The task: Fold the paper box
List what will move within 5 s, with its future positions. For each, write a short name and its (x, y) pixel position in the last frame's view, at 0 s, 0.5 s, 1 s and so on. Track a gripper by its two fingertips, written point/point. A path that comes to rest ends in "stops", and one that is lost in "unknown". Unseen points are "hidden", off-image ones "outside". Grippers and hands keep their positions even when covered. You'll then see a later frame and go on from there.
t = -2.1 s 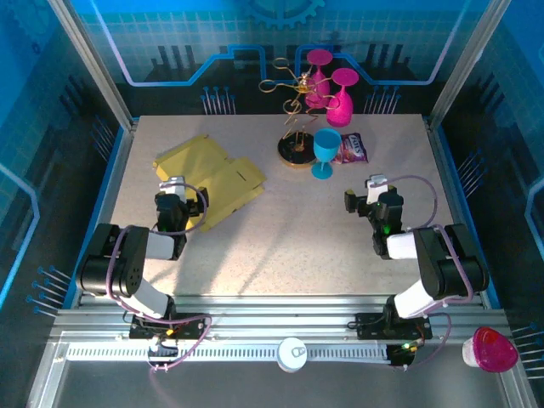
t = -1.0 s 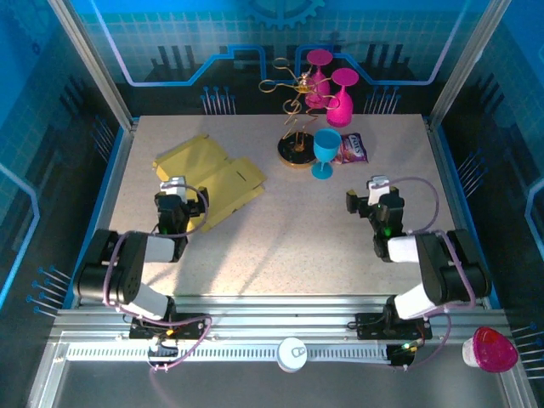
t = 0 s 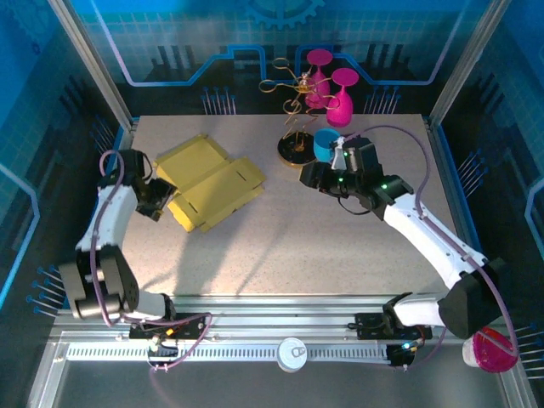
yellow paper box: (209, 182) (209, 182) (220, 187) (239, 195) (244, 196) (246, 195) (245, 192) (247, 190) (252, 175) (290, 176) (321, 217)
robot's left gripper: (163, 211)/(173, 195) (165, 200)/(178, 190) (182, 206)/(195, 197) (221, 225)/(232, 215) (227, 227)/(233, 221) (230, 215)/(231, 214) (230, 205)/(230, 204) (230, 206)/(230, 205) (201, 186)/(211, 175) (189, 159)/(199, 147) (235, 164)/(241, 154)
robot's right gripper: (301, 175)/(313, 180) (297, 183)/(308, 187) (293, 187)/(304, 191) (297, 189)/(308, 194) (302, 193)/(312, 198) (303, 196)/(314, 202) (290, 194)/(298, 207) (280, 198)/(283, 204) (277, 173)/(277, 174) (310, 145)/(311, 146) (312, 173)/(312, 173)

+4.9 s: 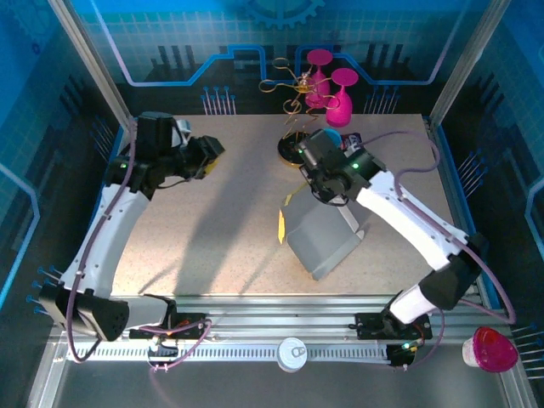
yellow paper box: (323, 219) (314, 207) (316, 204) (315, 204) (315, 202) (314, 199) (313, 202) (310, 205) (308, 206) stops
robot's left gripper: (217, 161)/(224, 151) (271, 176)/(274, 169) (280, 175)/(282, 167) (283, 176)/(287, 166) (286, 175)/(290, 163) (288, 171)/(289, 168) (273, 169)/(279, 152) (253, 186)/(271, 179) (263, 192)/(286, 203) (275, 190)/(276, 190) (261, 191)/(262, 191)
robot's right gripper: (315, 177)/(316, 177) (309, 164)/(309, 164) (311, 161)/(311, 162) (311, 160)/(311, 160) (312, 158)/(312, 159) (314, 156)/(314, 156) (313, 163)/(313, 163) (322, 161)/(322, 161) (322, 163)/(322, 164) (320, 164)/(321, 175) (323, 163)/(323, 183)

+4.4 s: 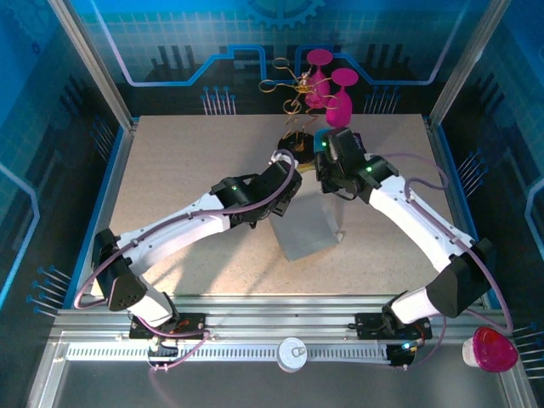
yellow paper box: (306, 207) (305, 209) (304, 210) (303, 212) (302, 210) (302, 208) (303, 205) (303, 205) (302, 205) (313, 217) (314, 217)
robot's left gripper: (275, 188)/(276, 188) (261, 190)/(262, 190) (264, 192)/(264, 193) (263, 193)/(264, 193) (261, 190)/(262, 190) (227, 177)/(241, 178) (243, 217)/(247, 212) (260, 207)/(264, 201) (259, 214)/(264, 205) (218, 225)/(227, 213) (220, 217)/(229, 206)
robot's right gripper: (320, 166)/(320, 169) (325, 167)/(325, 187) (315, 155)/(314, 173) (310, 158)/(309, 168) (310, 163)/(310, 165) (317, 162)/(316, 163) (320, 162)/(320, 162) (320, 163)/(320, 164) (319, 164)/(319, 165) (312, 171)/(312, 171) (308, 176)/(308, 176)

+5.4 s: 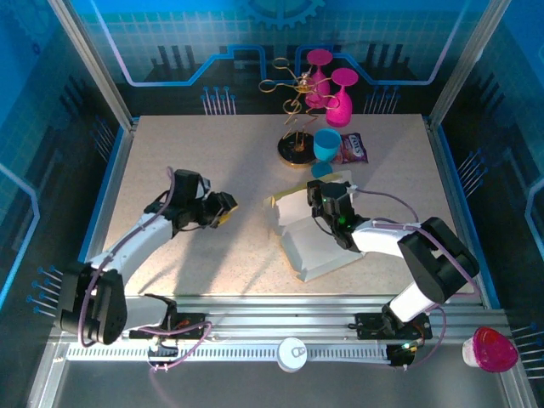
yellow paper box: (319, 224) (319, 215) (321, 214) (323, 214) (323, 213) stops
robot's left gripper: (230, 214)/(237, 206) (249, 203)/(254, 200) (261, 206)/(269, 207) (269, 207)/(278, 209) (268, 212)/(279, 215) (275, 210)/(286, 213) (276, 210)/(284, 212) (275, 209)/(283, 210) (276, 207)/(284, 208) stops

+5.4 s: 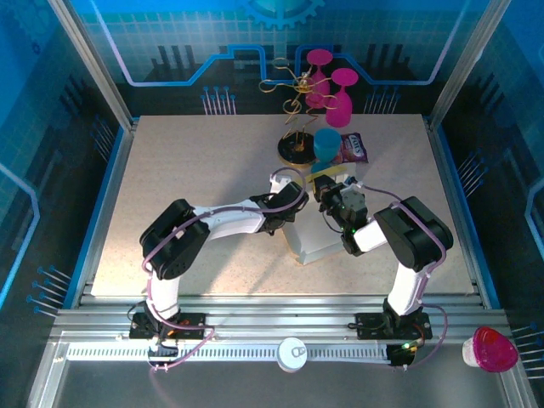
yellow paper box: (318, 212) (307, 204) (296, 197) (295, 195) (295, 195) (296, 193) (297, 190) (299, 182) stops
robot's left gripper: (278, 204)/(279, 204) (269, 198)/(270, 198) (252, 180)/(253, 181) (252, 176)/(253, 176) (254, 174)/(255, 175) (255, 173)/(256, 173) (254, 164)/(255, 164) stops
robot's right gripper: (314, 176)/(314, 176) (321, 164)/(320, 175) (351, 148)/(357, 163) (334, 136)/(343, 147) (322, 140)/(331, 150) (322, 145)/(323, 146) (335, 145)/(341, 155) (349, 170)/(353, 178) (340, 167)/(344, 177) (331, 165)/(335, 175) (322, 168)/(326, 176)

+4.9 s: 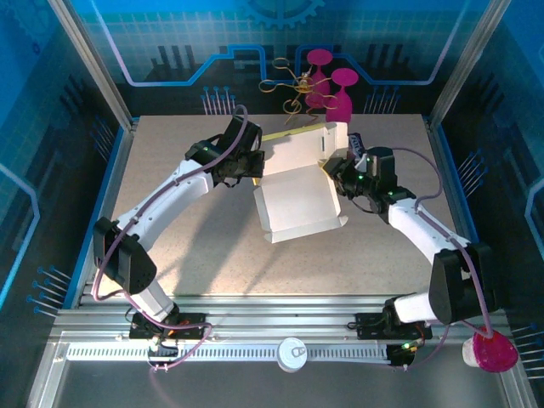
robot's right gripper: (323, 167)/(327, 176) (320, 171)/(323, 176) (347, 149)/(356, 155) (354, 141)/(358, 143) (339, 143)/(342, 143) (330, 150)/(334, 148) (327, 150)/(331, 147) (329, 150)/(333, 147) (324, 144)/(328, 142) (319, 140)/(325, 136) (316, 136)/(327, 130)

